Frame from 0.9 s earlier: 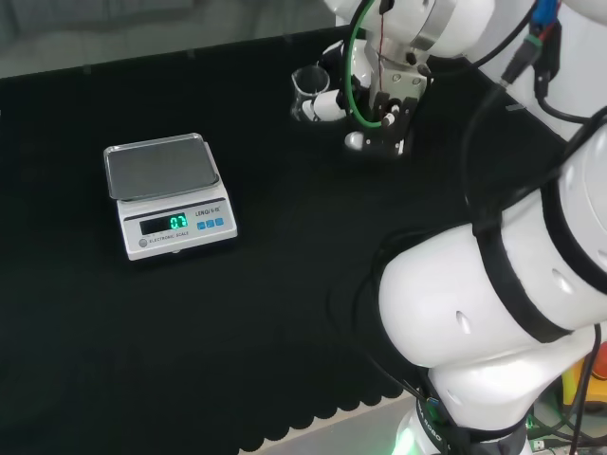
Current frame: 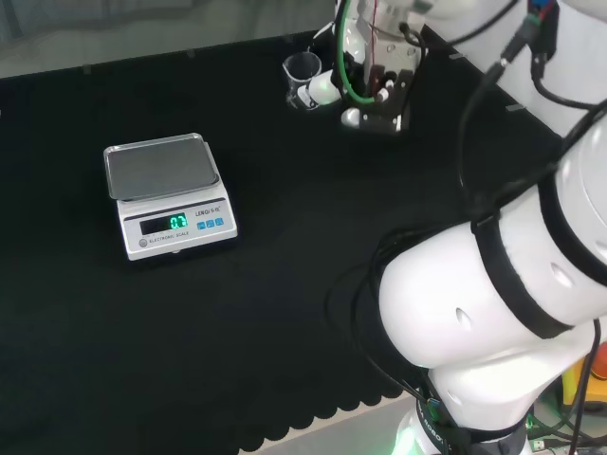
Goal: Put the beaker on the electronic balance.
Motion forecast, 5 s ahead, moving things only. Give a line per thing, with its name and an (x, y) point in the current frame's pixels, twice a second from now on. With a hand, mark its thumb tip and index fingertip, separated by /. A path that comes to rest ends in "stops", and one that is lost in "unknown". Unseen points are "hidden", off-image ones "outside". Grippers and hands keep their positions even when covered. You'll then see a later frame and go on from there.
clear glass beaker: (303, 81) (295, 75) (281, 71) (238, 66) (197, 69) (178, 84) (175, 104) (171, 123) (169, 136) (168, 139) (167, 143)
white robot hand: (293, 100)/(304, 69) (289, 94)/(294, 63) (278, 89)/(279, 58) (235, 83)/(236, 51) (195, 84)/(196, 53) (175, 99)/(178, 68) (173, 119)/(176, 87) (168, 138)/(171, 106) (166, 150)/(169, 119) (164, 153)/(167, 122) (163, 156)/(166, 126)

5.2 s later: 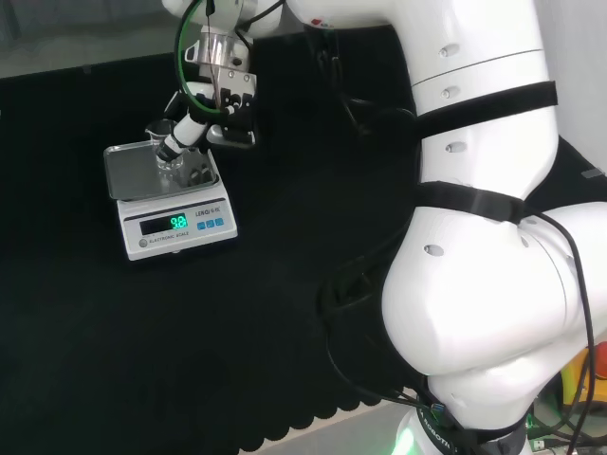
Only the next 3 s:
white robot hand: (162, 157)/(166, 127) (165, 148)/(170, 121) (168, 138)/(175, 115) (179, 117)/(185, 94) (215, 71)/(222, 46) (271, 22)/(282, 8) (304, 5)/(316, 0)

